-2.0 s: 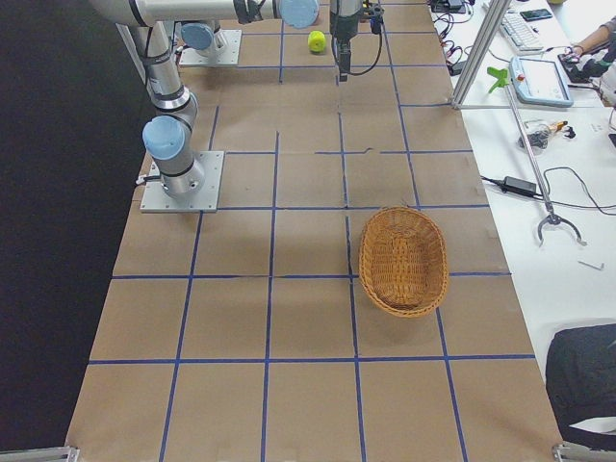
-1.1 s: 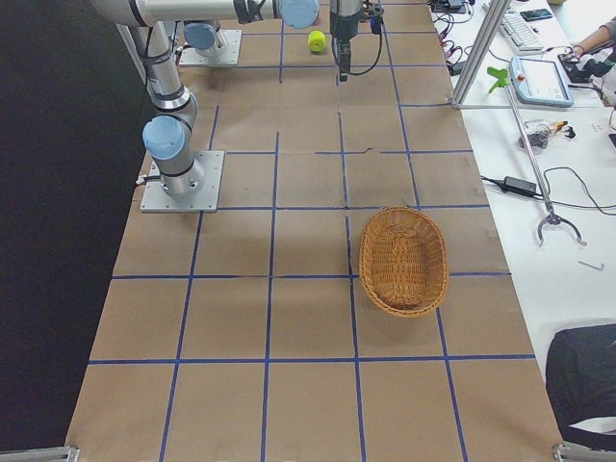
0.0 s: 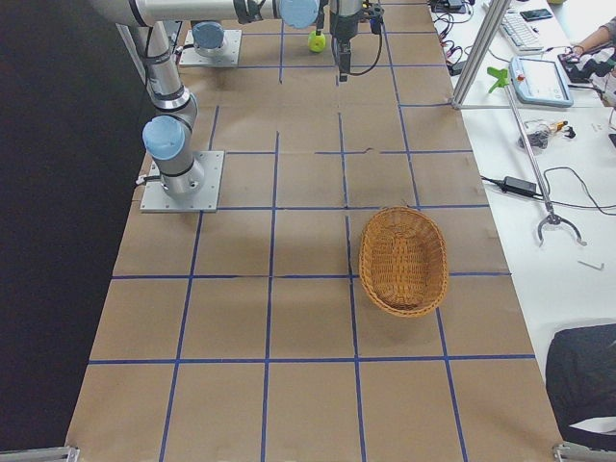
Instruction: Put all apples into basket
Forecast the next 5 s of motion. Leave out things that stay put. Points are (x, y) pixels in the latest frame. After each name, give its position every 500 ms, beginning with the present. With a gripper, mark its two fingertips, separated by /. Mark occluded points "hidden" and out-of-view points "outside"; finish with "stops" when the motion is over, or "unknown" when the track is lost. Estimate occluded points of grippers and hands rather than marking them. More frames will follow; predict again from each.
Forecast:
green apple: (317, 41) (317, 41) (317, 41) (317, 41) (317, 41) (325, 53) (338, 70) (349, 86) (345, 92) stops
robot's left gripper: (316, 24)/(318, 35) (311, 26)/(314, 38) (314, 27)/(316, 38) (317, 32)/(319, 44) (316, 37)/(318, 47) (323, 32)/(324, 40) (341, 44)/(338, 53) (351, 83)/(347, 93) (343, 89)/(339, 102) (345, 64)/(341, 78) outside/(336, 6)
robot's right gripper: (341, 61)/(343, 81) (341, 61)/(343, 81) (341, 61)/(343, 81) (341, 61)/(343, 81) (341, 62)/(343, 81) (341, 61)/(343, 81) (341, 62)/(343, 81) (341, 62)/(343, 81) (341, 62)/(343, 82) (341, 75)/(343, 94) (344, 95)/(345, 114)

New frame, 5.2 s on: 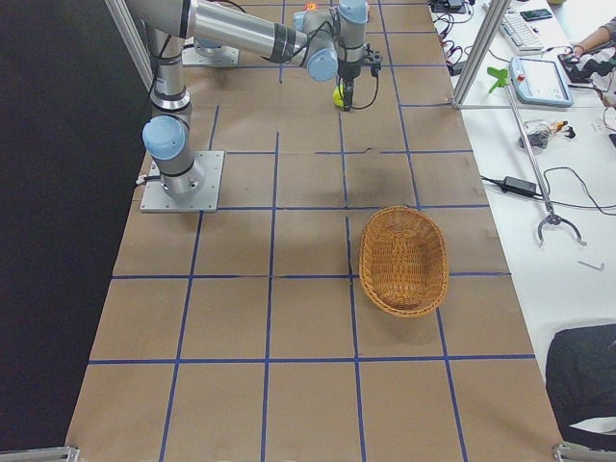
green apple: (343, 96) (343, 96) (343, 96) (343, 96) (343, 96) (357, 116) (372, 136) (386, 182) (390, 218) (392, 249) (394, 279)
red apple: (311, 12) (311, 12) (311, 12) (311, 12) (311, 12) (312, 7) (313, 3) (322, 18) (330, 43) (336, 69) (342, 95)
robot's left gripper: outside outside/(317, 4) outside/(318, 6) outside/(318, 10) (315, 4)/(314, 14) (313, 8)/(312, 17) outside/(312, 9) (328, 9)/(322, 20) (344, 54)/(332, 64) (356, 83)/(343, 92) (352, 92)/(339, 102)
robot's right gripper: (346, 93)/(346, 111) (353, 76)/(350, 92) (349, 73)/(345, 88) (343, 83)/(339, 97) (341, 89)/(337, 100) (350, 90)/(347, 101) (368, 119)/(368, 134) (378, 174)/(384, 191) (390, 224)/(399, 243) (393, 261)/(402, 282) (388, 270)/(396, 292)

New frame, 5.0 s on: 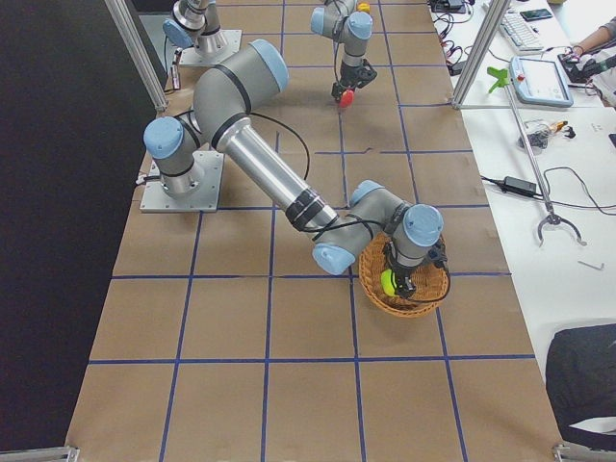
red apple: (343, 96) (342, 96) (341, 96) (341, 96) (341, 96) (341, 96) (341, 96) (342, 96) (344, 96) (359, 98) (380, 136)
robot's left gripper: (351, 92)/(339, 102) (349, 86)/(335, 96) (356, 46)/(342, 58) outside/(348, 3) outside outside/(367, 1) outside/(369, 6) (364, 1)/(365, 11) (361, 3)/(362, 12) outside/(366, 7) (368, 2)/(366, 10)
robot's right gripper: (388, 269)/(397, 292) (388, 247)/(399, 275) (390, 190)/(401, 215) (371, 130)/(377, 152) (364, 90)/(368, 108) (354, 74)/(358, 91) (343, 76)/(346, 92) (336, 90)/(339, 105) (337, 93)/(340, 105) (352, 90)/(354, 103) (374, 131)/(376, 146)

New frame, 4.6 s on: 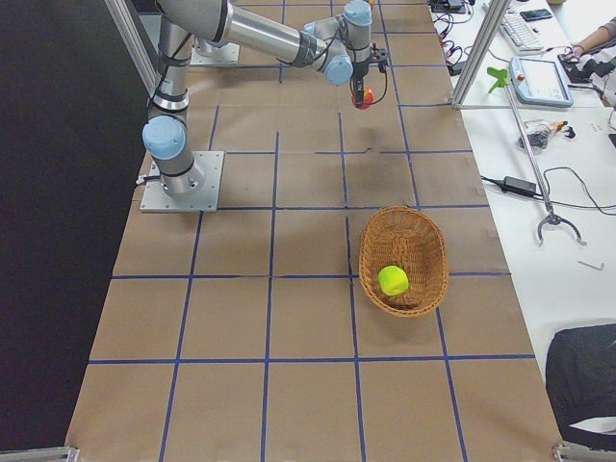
red apple: (362, 98) (383, 145) (396, 195) (401, 230) (395, 245) (393, 250) stops
yellow-red apple: hidden (365, 18) (353, 62) (346, 90) (346, 97) stops
robot's left gripper: outside/(366, 5) (367, 10)/(364, 17) (351, 63)/(343, 71) (350, 88)/(342, 96) (354, 85)/(342, 98) (362, 41)/(352, 54) outside outside outside outside outside
robot's right gripper: (357, 94)/(358, 107) (377, 141)/(380, 156) (389, 196)/(398, 213) (395, 227)/(404, 245) (385, 241)/(393, 261) (384, 229)/(394, 253) (387, 170)/(397, 192) (381, 103)/(383, 122) (368, 81)/(366, 97) (357, 82)/(354, 97) (349, 91)/(346, 104)

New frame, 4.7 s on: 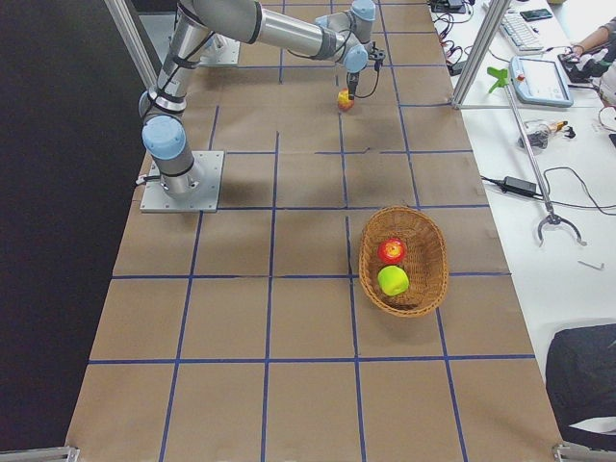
yellow-red apple: (346, 99) (353, 99) (361, 99) (375, 132) (391, 178) (399, 209) (395, 217) (391, 225) stops
robot's right gripper: (353, 85)/(350, 100) (346, 94)/(344, 108) (354, 94)/(353, 104) (376, 120)/(377, 132) (388, 174)/(395, 189) (392, 212)/(400, 228) (386, 220)/(394, 237) (385, 204)/(396, 228) (368, 151)/(378, 176) (344, 108)/(348, 131) (339, 63)/(339, 83)

